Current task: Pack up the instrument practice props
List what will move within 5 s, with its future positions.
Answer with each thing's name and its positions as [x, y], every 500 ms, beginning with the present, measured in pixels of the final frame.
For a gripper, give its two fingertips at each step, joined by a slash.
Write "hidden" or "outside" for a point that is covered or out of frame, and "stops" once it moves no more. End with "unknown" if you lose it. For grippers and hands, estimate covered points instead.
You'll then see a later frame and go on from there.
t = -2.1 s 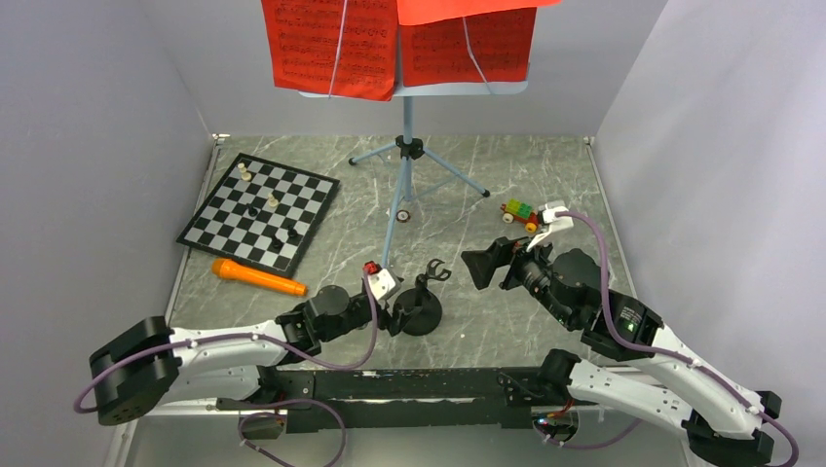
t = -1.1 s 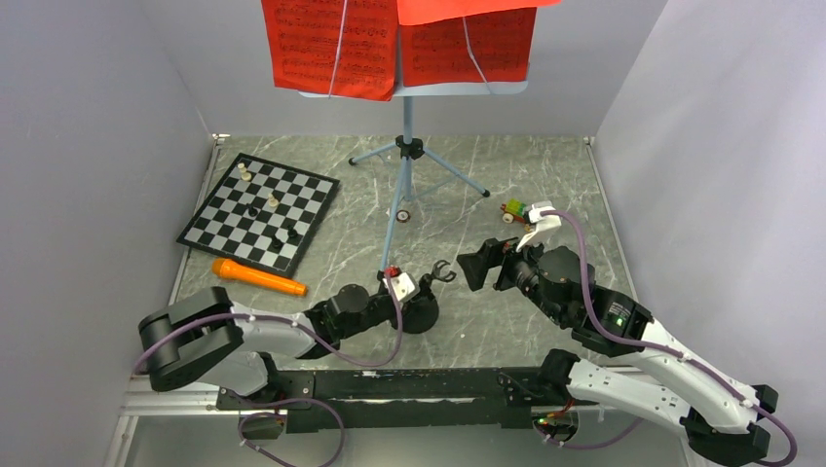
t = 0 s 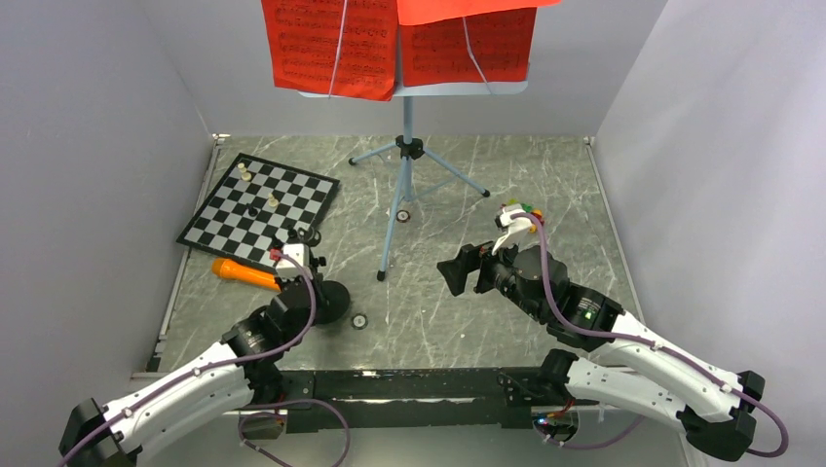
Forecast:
black microphone stand: [324, 286] [334, 274] [322, 261] stops
light blue tripod music stand: [408, 98] [408, 98] [408, 98] [408, 98] [408, 98] [408, 98] [408, 98] [408, 98] [409, 99] [414, 103] [421, 112]
red sheet music page: [470, 39] [470, 39] [470, 39] [470, 39] [470, 39] [470, 39] [470, 39] [470, 39] [472, 39] [479, 43] [490, 54]
red sheet music page: [332, 46] [332, 46] [332, 46] [332, 46] [332, 46] [332, 46] [332, 46] [332, 46] [333, 47] [337, 51] [343, 59]
robot's left gripper: [316, 274]/[319, 274] [329, 260]/[332, 260] [318, 245]/[321, 245] [306, 249]/[313, 248] [288, 249]/[323, 244] [308, 213]/[341, 219] [378, 205]/[401, 216] [392, 205]/[407, 212] [398, 210]/[400, 212] [402, 214]/[404, 215] [403, 233]/[406, 234]

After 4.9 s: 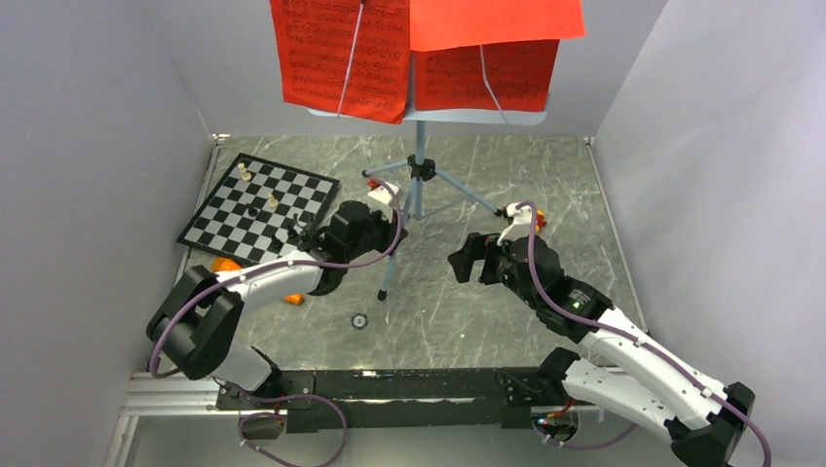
red sheet music page: [490, 52] [485, 75] [485, 91] stops
red sheet music page: [343, 58] [338, 68] [335, 74] stops
robot's left gripper: [404, 231]/[407, 232] [400, 250]/[402, 252] [397, 262]/[399, 264] [390, 242]/[411, 258] [370, 226]/[401, 246] [383, 200]/[404, 234] [402, 157]/[421, 195] [425, 116]/[442, 153] [453, 101]/[469, 134] [473, 104]/[489, 139] [460, 117]/[477, 151]
robot's right gripper: [451, 255]/[486, 250] [453, 256]/[488, 252] [453, 262]/[488, 254] [468, 245]/[506, 237] [524, 213]/[566, 215] [527, 176]/[571, 171] [536, 142]/[582, 134] [511, 135]/[557, 128] [537, 130]/[587, 126] [526, 124]/[578, 113] [513, 130]/[571, 110]

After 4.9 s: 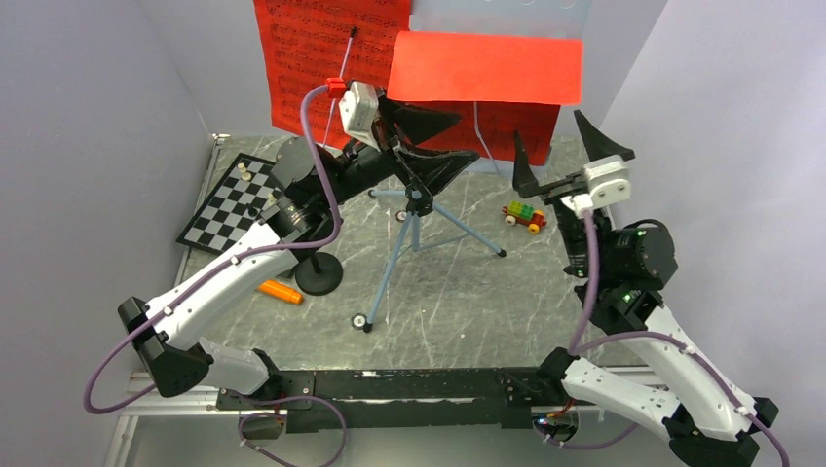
red sheet music page: [483, 94] [483, 94] [483, 94] [482, 94] [482, 94] [478, 91] [478, 91] [477, 90] [477, 91] [499, 94] [539, 97]
robot's left gripper: [460, 117]/[477, 151] [458, 117]/[476, 151] [459, 124]/[477, 157] [459, 126]/[477, 158] [460, 126]/[477, 158] [460, 129]/[477, 160] [461, 127]/[479, 159] [470, 112]/[487, 145] [485, 112]/[495, 130] [492, 124]/[492, 124] [488, 129]/[488, 129]
robot's right gripper: [515, 129]/[572, 109] [532, 117]/[600, 97] [509, 98]/[577, 78] [528, 81]/[603, 71] [500, 75]/[557, 64] [520, 76]/[548, 72] [534, 77]/[535, 77] [533, 79]/[533, 79] [529, 82]/[529, 82] [528, 83]/[528, 83] [601, 64]/[601, 64]

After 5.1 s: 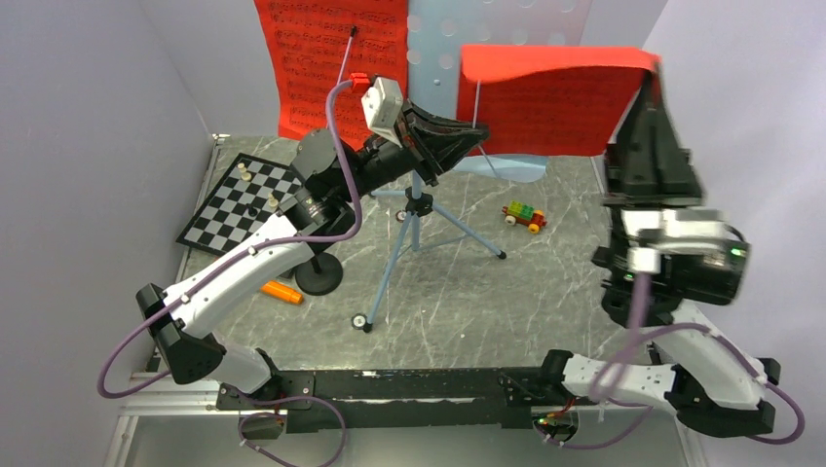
red sheet music page: [549, 98] [552, 157] [556, 215] [514, 261] [451, 290] [491, 246] [512, 222] [535, 201] [516, 185] [483, 170] [483, 162]
robot's left gripper: [488, 129]/[488, 129] [485, 129]/[486, 130] [467, 123]/[487, 158] [419, 189]/[435, 228] [370, 235]/[389, 264] [358, 248]/[378, 271] [364, 249]/[384, 272] stops
robot's right gripper: [653, 63]/[653, 63] [757, 81]/[757, 81] [647, 138]/[647, 138] [497, 220]/[497, 220] [487, 236]/[487, 236] [543, 234]/[543, 234] [561, 189]/[561, 189] [599, 165]/[599, 165] [562, 92]/[562, 92] [522, 156]/[522, 156] [526, 156]/[529, 161]

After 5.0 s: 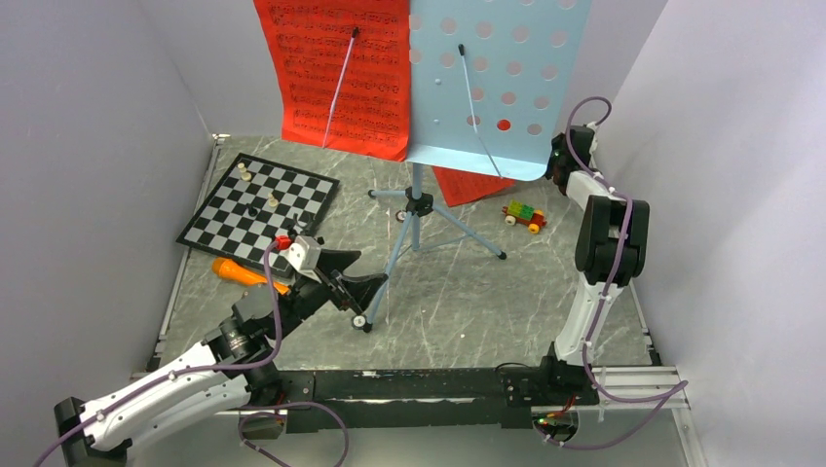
robot's left gripper: [361, 252]/[386, 273] [348, 247]/[378, 267] [328, 222]/[362, 245] [288, 205]/[328, 226] [291, 158]/[337, 186] [270, 136]/[320, 161] [270, 127]/[323, 153] [275, 117]/[332, 143] [292, 94]/[337, 120] [322, 86]/[357, 111] [342, 94]/[348, 98]
robot's right gripper: [526, 155]/[529, 159] [526, 155]/[539, 170] [496, 191]/[518, 200] [423, 265]/[447, 248] [372, 220]/[418, 190] [375, 141]/[429, 134] [374, 129]/[417, 128] [383, 127]/[395, 126] [386, 126]/[387, 126] stops

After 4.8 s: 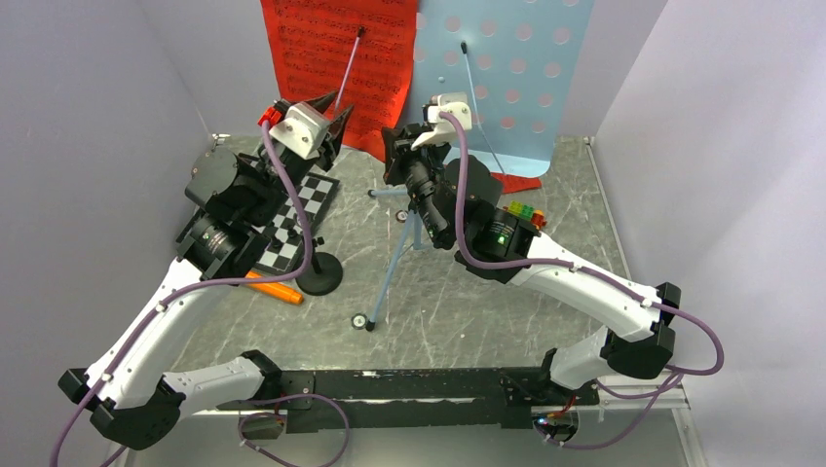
red sheet music page: [342, 75] [348, 75] [345, 76] [411, 77] [480, 113] [402, 202] [438, 233] [480, 261] [493, 210] [503, 160] [495, 161]
robot's left gripper: [338, 92]/[353, 103] [346, 96]/[346, 96] [336, 105]/[336, 105] [333, 105]/[333, 105] [334, 104]/[335, 105] [304, 100]/[351, 130] [274, 130]/[323, 155] [292, 158]/[334, 180] [292, 174]/[330, 195] [297, 190]/[334, 208] [310, 199]/[345, 215]
robot's right gripper: [385, 127]/[386, 127] [387, 130]/[387, 130] [404, 125]/[404, 125] [457, 139]/[457, 139] [481, 201]/[481, 201] [418, 275]/[418, 275] [464, 264]/[464, 264] [539, 239]/[539, 239] [565, 196]/[565, 196] [549, 118]/[549, 118] [532, 191]/[532, 191]

